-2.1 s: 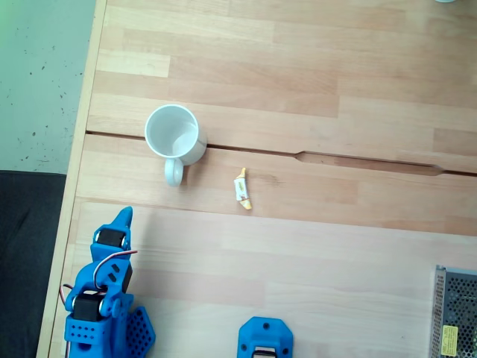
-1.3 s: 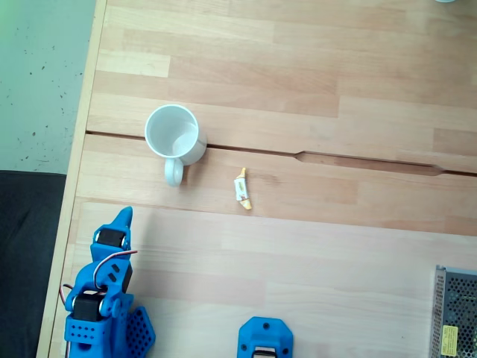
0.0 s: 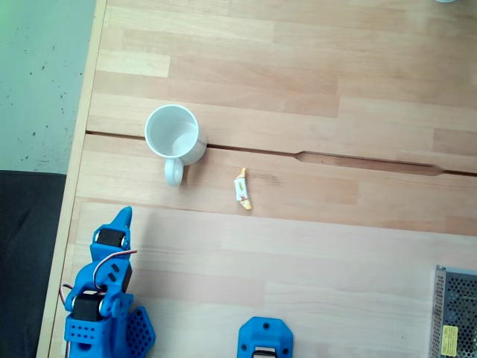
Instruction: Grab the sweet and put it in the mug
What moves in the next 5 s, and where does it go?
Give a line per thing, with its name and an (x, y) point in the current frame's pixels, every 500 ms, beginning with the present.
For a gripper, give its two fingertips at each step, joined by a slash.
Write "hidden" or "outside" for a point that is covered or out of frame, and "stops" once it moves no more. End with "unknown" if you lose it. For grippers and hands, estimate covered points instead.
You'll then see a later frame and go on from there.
blue robot gripper: (128, 210)/(130, 207) (139, 210)/(141, 207) (154, 213)/(157, 210) (173, 220)/(177, 218) (188, 220)/(192, 219) (200, 208)/(204, 208) (212, 197)/(217, 197) (228, 208)/(233, 208) (236, 198)/(241, 198) (234, 197)/(250, 199) (233, 197)/(266, 199)

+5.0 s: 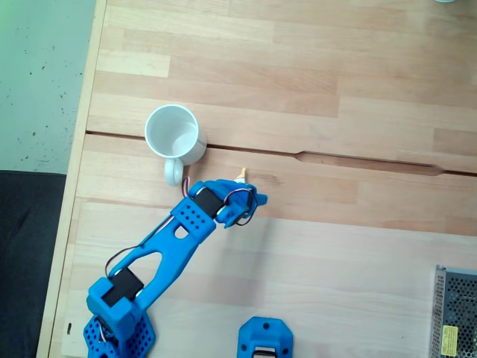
blue robot gripper: (233, 197)/(266, 199) (234, 195)/(270, 201) (229, 190)/(262, 196) (229, 190)/(262, 196) (229, 191)/(261, 197) (230, 191)/(261, 197) (229, 191)/(260, 199) (229, 192)/(259, 200) (229, 192)/(259, 200) (229, 192)/(259, 200) (230, 192)/(244, 196)

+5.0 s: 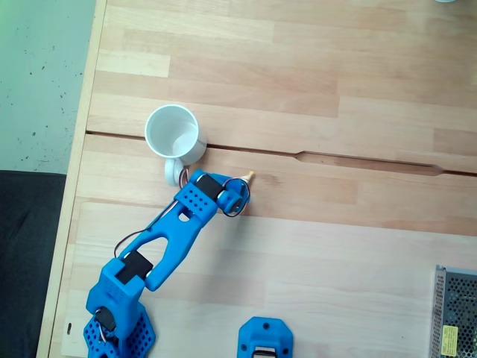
blue robot gripper: (230, 192)/(244, 196) (231, 190)/(239, 193) (231, 189)/(238, 192) (231, 189)/(246, 194) (232, 189)/(256, 195) (232, 189)/(266, 197) (238, 196)/(273, 206) (239, 196)/(274, 206) (233, 189)/(267, 197) stops

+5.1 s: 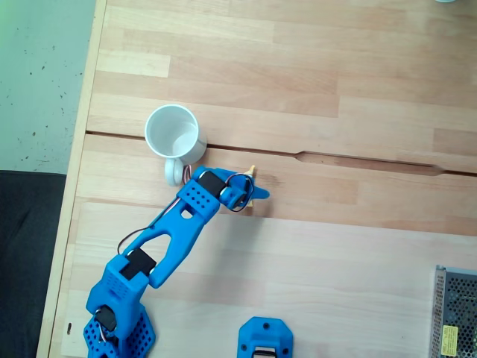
white and yellow wrapped sweet: (248, 185) (248, 185) (247, 184) (240, 181) (218, 161) (197, 141) (175, 129) (158, 119) (176, 133) (180, 138) (180, 138)
blue robot gripper: (233, 186)/(268, 194) (233, 186)/(268, 194) (233, 186)/(257, 191) (233, 186)/(244, 189) (213, 166)/(225, 169) (193, 148)/(205, 150) (172, 137)/(184, 137) (156, 128)/(168, 127) (156, 128)/(177, 124) (143, 156)/(152, 154) (141, 183)/(146, 182)

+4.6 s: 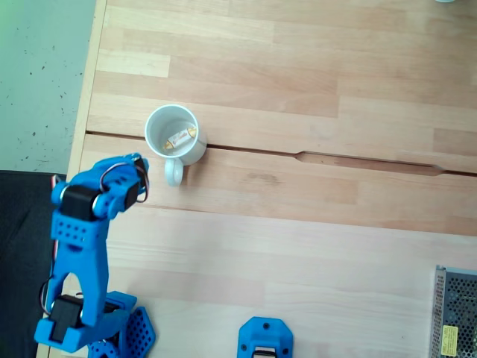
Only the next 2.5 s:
blue robot gripper: (139, 163)/(145, 162) (142, 188)/(147, 187) (144, 213)/(148, 211) (146, 229)/(149, 228) stops

